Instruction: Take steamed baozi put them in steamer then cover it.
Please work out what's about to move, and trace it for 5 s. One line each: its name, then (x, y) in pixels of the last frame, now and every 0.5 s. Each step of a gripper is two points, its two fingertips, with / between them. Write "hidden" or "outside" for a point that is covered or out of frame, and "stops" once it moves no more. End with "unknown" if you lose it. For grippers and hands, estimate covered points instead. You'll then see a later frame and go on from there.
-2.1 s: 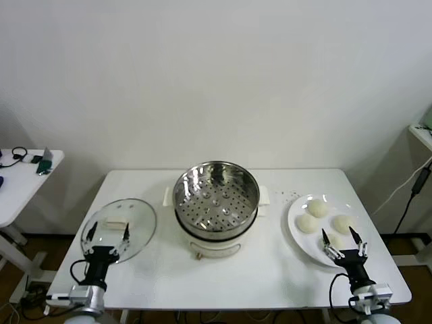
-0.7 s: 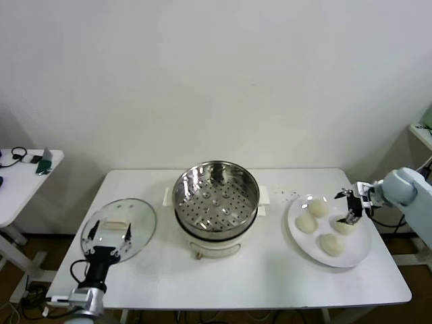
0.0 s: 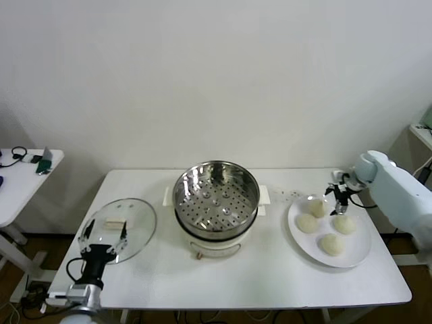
white baozi: (318, 208) (316, 208) (316, 207) (318, 201) (321, 195) (293, 156) (251, 159) (221, 173) (217, 184) stops
robot's left gripper: (94, 222)/(124, 224) (90, 222)/(121, 224) (87, 223)/(118, 224) (86, 222)/(118, 223) (81, 224)/(113, 224) (84, 225)/(116, 225) (89, 224)/(121, 226) stops
robot's right gripper: (324, 197)/(329, 217) (318, 198)/(324, 218) (317, 200)/(322, 219) (316, 201)/(322, 218) (315, 183)/(323, 200) (277, 150)/(293, 164) (232, 160)/(253, 168) (210, 175)/(231, 179) (208, 187)/(228, 190) (208, 185)/(231, 189) (216, 167)/(240, 176)

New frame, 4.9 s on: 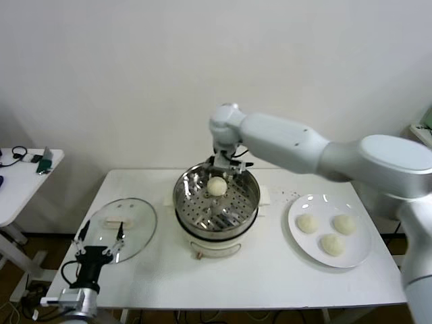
white baozi: (307, 223) (307, 223) (307, 223) (307, 223) (307, 223) (307, 223) (304, 212) (298, 186) (266, 165) (228, 171) (202, 189)
robot's right gripper: (213, 172)/(237, 178) (259, 159)/(276, 180) (307, 190)/(316, 214) (314, 209)/(320, 231) (309, 215)/(313, 236) (307, 216)/(311, 235) (308, 215)/(311, 232) (300, 179)/(302, 196) (264, 156)/(266, 174) (226, 168)/(227, 185) (202, 185)/(205, 203)

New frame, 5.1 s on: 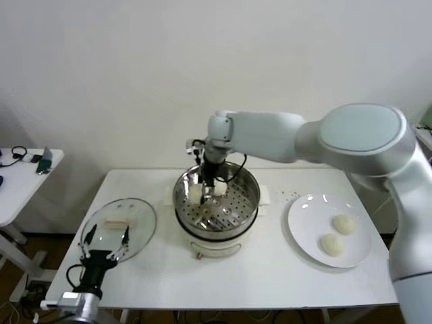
white baozi: (198, 193) (197, 202) stops
white baozi: (332, 244) (332, 244) (332, 244) (332, 244) (332, 244) (332, 244) (331, 244) (330, 244) (329, 239) (322, 220) (292, 185)
robot's right gripper: (199, 189)/(203, 207) (200, 196)/(204, 214) (205, 187)/(210, 208) (246, 169)/(254, 191) (306, 190)/(315, 213) (330, 220)/(340, 244) (330, 233)/(340, 256) (330, 235)/(339, 256) (330, 236)/(339, 255) (320, 213)/(331, 231) (286, 177)/(303, 192)

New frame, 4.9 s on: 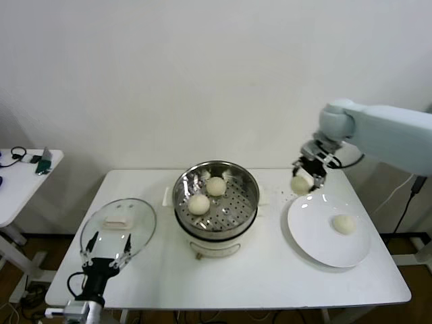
white baozi: (301, 185) (256, 186) (242, 199) (229, 211) (221, 219) stops
robot's right gripper: (295, 179)/(311, 195) (247, 183)/(270, 192) (219, 200)/(242, 202) (212, 215)/(235, 215) (209, 220)/(236, 220) (218, 197)/(245, 201) (267, 170)/(286, 189) (320, 190)/(331, 213) (340, 210)/(350, 232) (343, 213)/(352, 235) (343, 216)/(352, 238)

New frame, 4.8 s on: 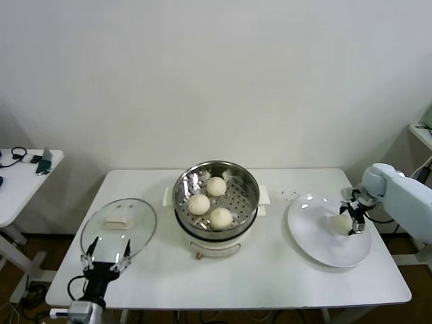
white baozi: (342, 224) (342, 223) (339, 215) (303, 189) (267, 164) (241, 174) (235, 192) (235, 197) stops
robot's left gripper: (97, 239)/(128, 241) (98, 240)/(129, 242) (99, 240)/(129, 242) (104, 237)/(134, 240) (114, 231)/(144, 235) (114, 230)/(144, 233) (112, 230)/(142, 233) (112, 230)/(142, 233) (112, 230)/(141, 233) (109, 229)/(139, 233) (109, 227)/(140, 232)
robot's right gripper: (342, 216)/(351, 237) (342, 217)/(350, 236) (340, 210)/(346, 228) (314, 170)/(317, 187) (273, 150)/(275, 169) (243, 165)/(247, 183) (237, 185)/(241, 204) (238, 188)/(243, 209) (239, 183)/(245, 204) (240, 156)/(242, 179) (251, 143)/(241, 166)

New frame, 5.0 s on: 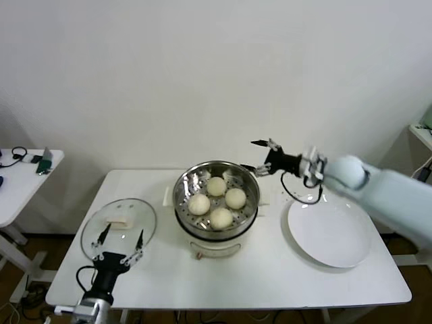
glass lid with cream handle: (119, 231) (119, 231) (119, 231) (119, 231) (119, 231) (119, 231) (119, 231) (116, 230) (111, 224) (103, 207) (126, 194)
robot's left gripper: (109, 227)/(140, 232) (106, 220)/(138, 228) (107, 206)/(127, 223) (120, 210)/(124, 228) (120, 208)/(120, 225) (116, 204)/(116, 220) (117, 201)/(117, 215) (118, 207)/(118, 211) (114, 205)/(114, 206) (101, 190)/(101, 192) (103, 165)/(104, 167)
robot's right gripper: (251, 143)/(241, 166) (273, 156)/(254, 174) (327, 182)/(301, 191) (341, 208)/(314, 213) (346, 217)/(319, 221) (349, 220)/(322, 224) (350, 224)/(323, 229) (349, 224)/(322, 229) (350, 223)/(323, 228) (348, 220)/(322, 226) (340, 216)/(315, 223)

